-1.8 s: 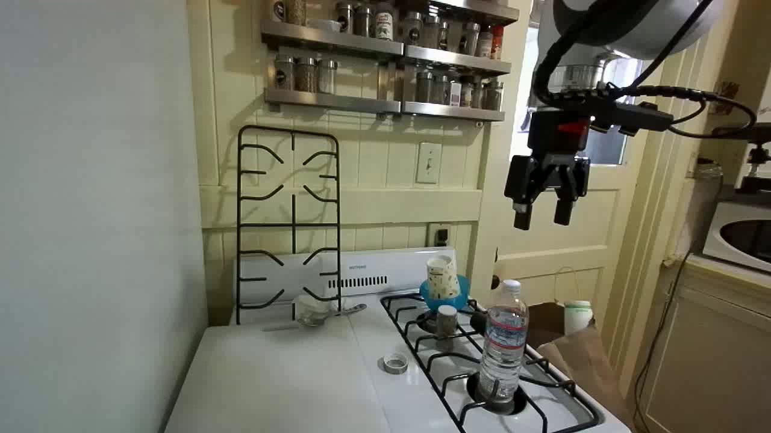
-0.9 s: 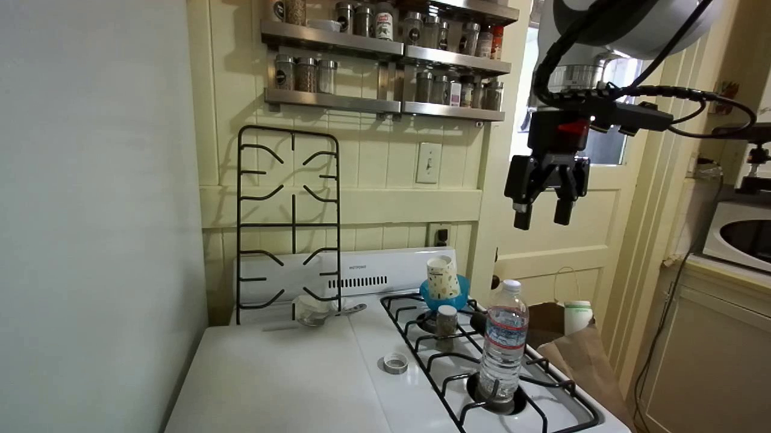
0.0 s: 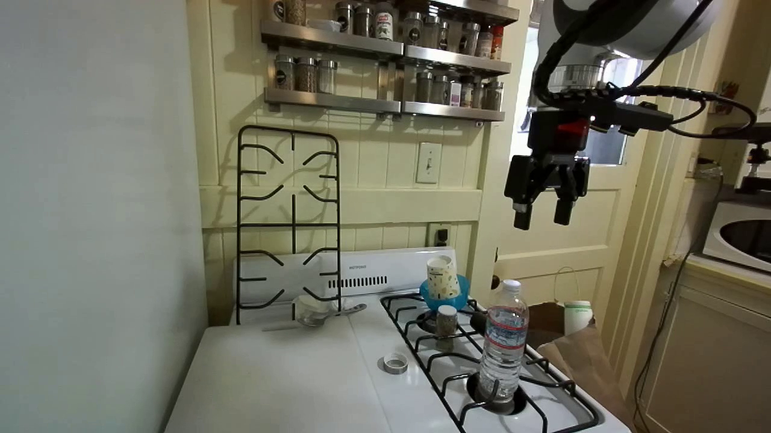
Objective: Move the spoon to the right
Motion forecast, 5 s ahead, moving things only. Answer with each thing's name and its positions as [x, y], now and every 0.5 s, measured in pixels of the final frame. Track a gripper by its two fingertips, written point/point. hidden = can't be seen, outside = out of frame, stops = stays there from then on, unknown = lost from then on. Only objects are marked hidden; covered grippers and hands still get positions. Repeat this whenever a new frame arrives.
gripper: [560, 224]/[523, 229] [509, 222]/[459, 218] [415, 225]/[368, 218] [383, 265]/[338, 261] [365, 278]/[324, 267] [349, 304]/[313, 288] [368, 300]/[331, 289] [367, 315]/[328, 310] [355, 309]/[318, 304] [350, 316]/[318, 312] [347, 311]/[314, 306]

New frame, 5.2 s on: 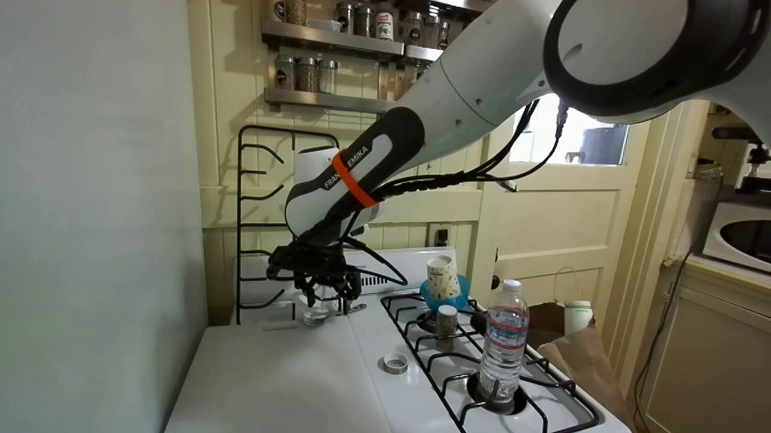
metal spoon: [333, 315] [333, 315] [330, 313] [328, 311] [339, 307] [362, 287] [385, 267] [408, 248] [426, 243] [434, 253] [450, 271]
gripper: [345, 310]/[313, 304] [341, 317]/[311, 311] [328, 318]/[318, 316] [329, 314]/[326, 314] [344, 309]/[341, 308] [388, 301]/[384, 300] [386, 285]/[382, 283] [398, 263]/[394, 261] [416, 260]/[412, 258] [421, 266]/[417, 264] [448, 279]/[445, 278]

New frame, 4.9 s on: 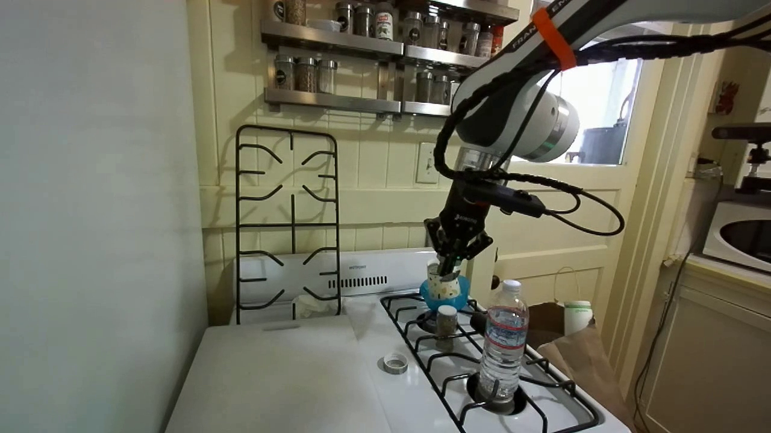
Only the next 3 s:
metal spoon: [449, 267] [455, 292] [453, 301] [445, 309] [442, 318] [440, 333] [447, 345]
gripper: [447, 277]/[443, 276] [452, 300]/[449, 300] [456, 305]/[452, 306] [449, 313]/[446, 314] [447, 318]/[444, 319] [451, 316]/[437, 325] [454, 297]/[416, 303]

